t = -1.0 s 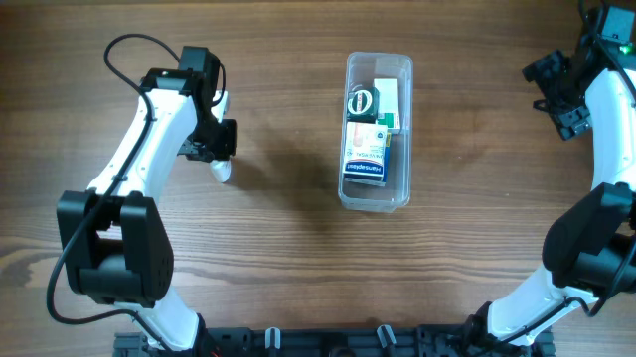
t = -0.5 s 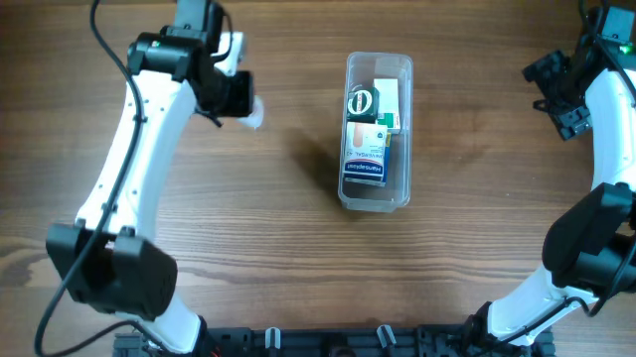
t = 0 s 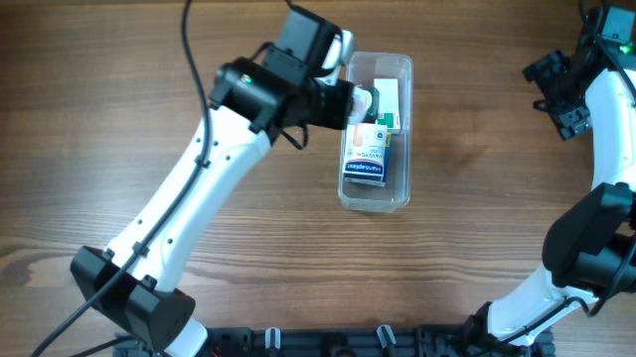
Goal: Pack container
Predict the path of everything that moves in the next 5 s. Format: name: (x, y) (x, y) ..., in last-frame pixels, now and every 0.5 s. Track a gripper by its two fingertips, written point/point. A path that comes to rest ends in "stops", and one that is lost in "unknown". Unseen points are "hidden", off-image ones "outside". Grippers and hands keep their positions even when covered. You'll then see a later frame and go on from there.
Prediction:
small white bottle: (355, 105) (396, 136) (395, 154) (396, 163) stops
robot's left gripper: (336, 104)/(351, 107) (381, 132)/(397, 137) (382, 145)/(397, 148) (381, 149)/(399, 150) (378, 146)/(404, 148) (317, 118)/(375, 127) (245, 117)/(308, 128) (189, 163)/(258, 180) (214, 145)/(275, 162) (176, 158)/(229, 164) (166, 175)/(220, 180)

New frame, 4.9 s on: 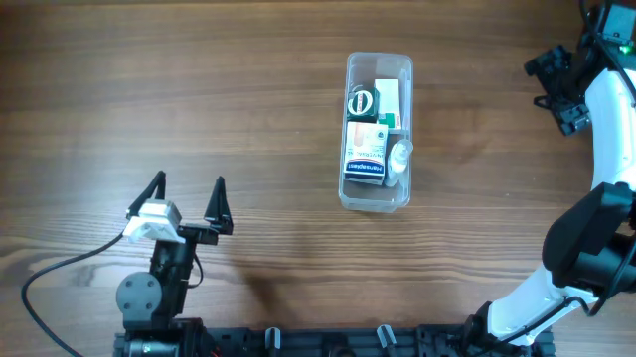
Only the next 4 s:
robot's left gripper: (164, 173)/(219, 178) (171, 188)/(222, 190) stops
robot's right gripper: (535, 74)/(560, 117) (537, 70)/(561, 113) (537, 70)/(561, 113) (536, 70)/(561, 113) (556, 30)/(590, 84) (532, 139)/(568, 164) (486, 171)/(530, 177) (455, 184)/(506, 180) (454, 184)/(506, 180)

